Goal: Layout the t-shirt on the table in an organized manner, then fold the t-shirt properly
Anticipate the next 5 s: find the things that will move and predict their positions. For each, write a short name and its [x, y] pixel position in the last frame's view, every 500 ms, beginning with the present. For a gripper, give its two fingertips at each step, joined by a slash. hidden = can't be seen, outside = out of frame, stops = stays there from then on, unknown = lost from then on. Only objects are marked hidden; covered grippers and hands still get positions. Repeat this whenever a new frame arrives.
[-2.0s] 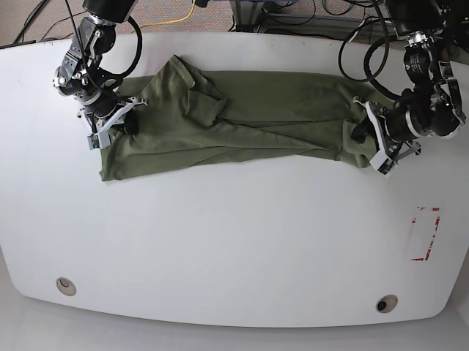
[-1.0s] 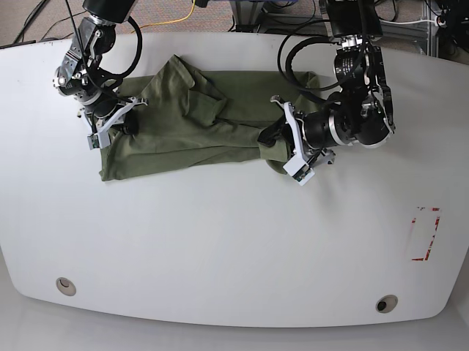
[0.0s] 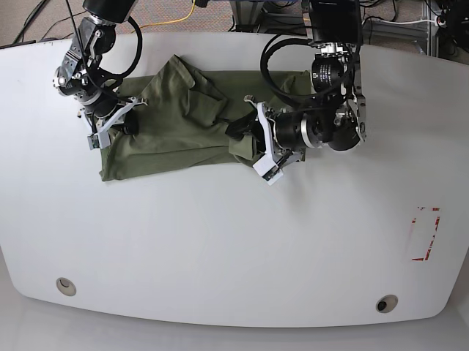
robot's left gripper: [234, 144]/[229, 139] [222, 150]/[208, 132] [308, 167]/[291, 153] [308, 158]/[292, 146] [287, 149]/[273, 137] [244, 130]/[233, 115] [269, 150]/[260, 143] [295, 151]/[292, 150] [301, 146]/[298, 146] [280, 130]/[277, 130] [245, 116]/[243, 114]
robot's right gripper: [134, 131]/[133, 131] [143, 132]/[142, 132] stops

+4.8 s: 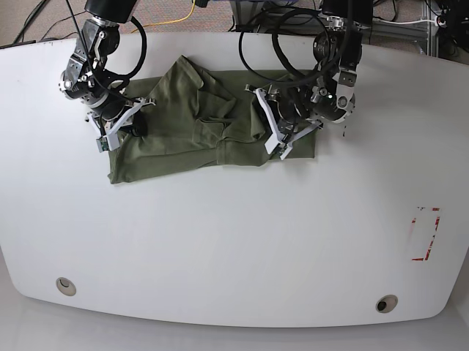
olive green t-shirt: [209, 121] [209, 121] [209, 121] [209, 121] [209, 121] [211, 120] [214, 120] [215, 119] [213, 116] [205, 114] [196, 116]
robot's left gripper: [260, 124]/[258, 122] [216, 96]/[214, 93] [274, 139]/[271, 136] [297, 135]/[294, 133] [298, 130]/[296, 129] [307, 130]/[305, 129] [308, 132]/[306, 130] [305, 131]/[303, 129] [304, 131]/[302, 129] [296, 130]/[294, 128] [252, 124]/[250, 122]
robot's right gripper: [143, 132]/[142, 132] [143, 132]/[142, 132] [143, 132]/[142, 132] [143, 132]/[142, 132] [144, 130]/[128, 132] [112, 143]/[83, 138] [108, 146]/[88, 136] [152, 147]/[132, 141] [156, 131]/[145, 130] [136, 127]/[134, 127] [159, 130]/[156, 132]

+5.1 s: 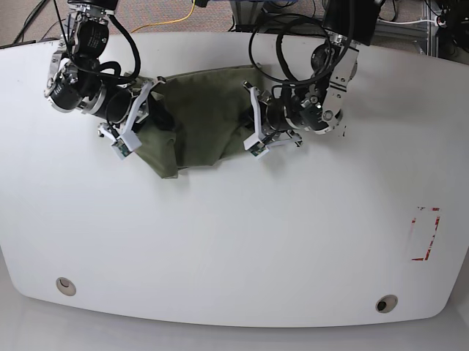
olive green t-shirt: [193, 117] [197, 116] [208, 119] [220, 122] [228, 125] stops
robot's left gripper: [245, 124]/[242, 121] [229, 126]/[226, 124] [229, 126]/[227, 124] [234, 130]/[232, 127] [267, 153]/[264, 151] [289, 174]/[286, 173] [422, 209]/[418, 208] [429, 186]/[426, 185] [422, 179]/[419, 179] [415, 179]/[412, 179] [406, 175]/[403, 174]
robot's right gripper: [169, 128]/[167, 130] [204, 125]/[201, 127] [218, 120]/[198, 138] [218, 114]/[190, 141] [196, 112]/[170, 137] [222, 89]/[199, 117] [243, 111]/[219, 141] [252, 129]/[228, 154] [247, 143]/[224, 167] [241, 148]/[217, 170] [231, 157]/[206, 176]

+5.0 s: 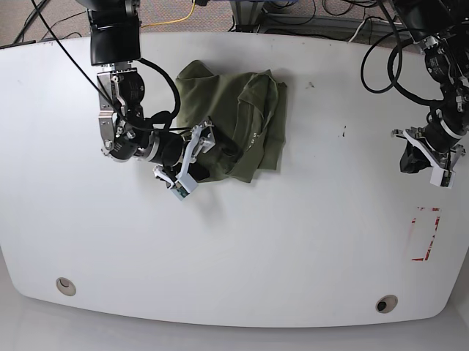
robot's left gripper: [406, 175]/[403, 174] [403, 175]/[400, 175] [403, 174]/[400, 173] [403, 174]/[400, 173] [392, 173]/[389, 172] [387, 174]/[384, 173] [389, 179]/[386, 178] [349, 182]/[345, 180] [271, 155]/[267, 151] [239, 113]/[237, 108] [248, 122]/[245, 118]
robot's right gripper: [231, 157]/[206, 176] [259, 143]/[235, 164] [282, 138]/[258, 159] [296, 140]/[272, 164] [275, 109]/[251, 132] [280, 97]/[257, 121] [300, 81]/[283, 113] [267, 113]/[248, 147] [222, 166]/[210, 181] [199, 178]/[193, 185] [200, 162]/[193, 167]

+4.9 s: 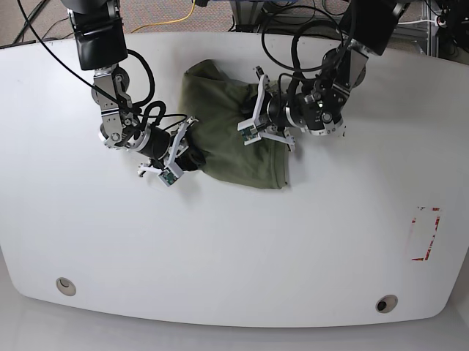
olive green t-shirt: [234, 128] [236, 138] [247, 154] [254, 161] [254, 161] [255, 161] [260, 159] [265, 157] stops
robot's left gripper: [248, 115]/[246, 110] [257, 143]/[254, 139] [276, 174]/[273, 169] [271, 199]/[268, 195] [281, 166]/[277, 162] [288, 149]/[284, 146] [303, 151]/[299, 149] [299, 165]/[295, 162] [312, 204]/[307, 202] [329, 156]/[324, 155] [337, 99]/[332, 97]
robot's right gripper: [205, 163]/[198, 169] [184, 140]/[176, 145] [181, 118]/[173, 122] [179, 152]/[171, 157] [197, 181]/[188, 186] [206, 170]/[198, 175] [205, 156]/[198, 161] [195, 160]/[187, 167] [190, 175]/[181, 181] [158, 144]/[149, 147] [164, 86]/[155, 89]

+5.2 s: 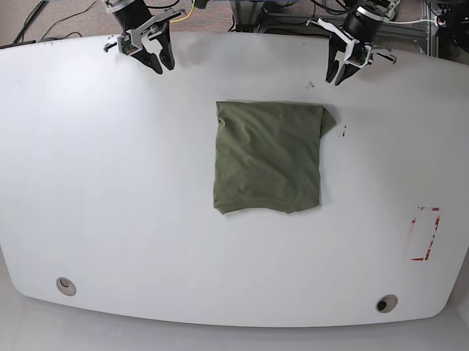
olive green t-shirt: [268, 156] [268, 156] [271, 157] [276, 158] [311, 156] [374, 141] [426, 132] [456, 127] [464, 122] stops
robot's left gripper: [337, 88]/[332, 86] [310, 163]/[305, 161] [261, 186]/[256, 183] [252, 173]/[248, 171] [291, 168]/[286, 165] [360, 150]/[356, 147] [412, 142]/[408, 140] [439, 136]/[435, 134] [453, 131]/[449, 128] [449, 150]/[446, 148] [416, 164]/[411, 162]
robot's right gripper: [169, 72]/[160, 76] [169, 82]/[159, 86] [170, 84]/[161, 88] [171, 91]/[162, 95] [177, 94]/[168, 98] [185, 91]/[176, 95] [184, 91]/[175, 95] [185, 91]/[176, 95] [184, 93]/[175, 97] [184, 102]/[175, 107] [164, 120]/[155, 124]

